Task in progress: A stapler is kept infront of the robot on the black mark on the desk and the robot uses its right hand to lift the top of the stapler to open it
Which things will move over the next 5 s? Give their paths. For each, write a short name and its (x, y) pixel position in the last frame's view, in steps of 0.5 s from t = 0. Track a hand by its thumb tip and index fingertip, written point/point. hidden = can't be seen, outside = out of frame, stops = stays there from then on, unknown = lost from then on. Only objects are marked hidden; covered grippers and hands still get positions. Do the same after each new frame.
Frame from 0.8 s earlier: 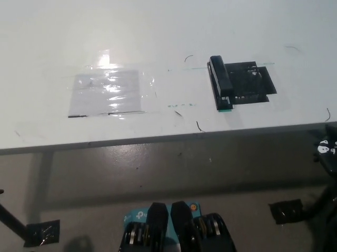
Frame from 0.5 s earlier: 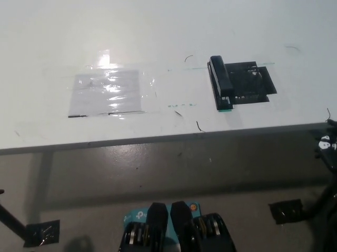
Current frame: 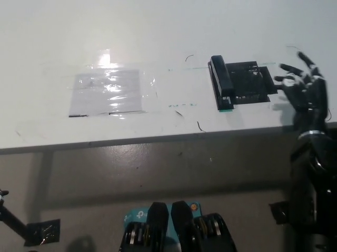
black stapler: (221, 83) (221, 83) (221, 83) (218, 83) (218, 81) (219, 79) (218, 66) (217, 59) (217, 57) (222, 76) (220, 82)
right robot hand: (287, 80)/(300, 54) (266, 90)/(279, 76) (245, 103)/(257, 99) (233, 104)/(243, 102) (219, 90)/(231, 90) (213, 67)/(226, 64) (213, 36)/(226, 32) (211, 19)/(224, 15) (206, 12)/(221, 9) (231, 57)/(236, 52) (252, 109)/(264, 100)
left robot hand: (2, 200)/(8, 192) (2, 199)/(9, 192) (3, 196)/(9, 188) (2, 194)/(9, 186) (1, 197)/(8, 189) (1, 203)/(7, 195) (1, 206)/(7, 198) (1, 208)/(8, 202) stops

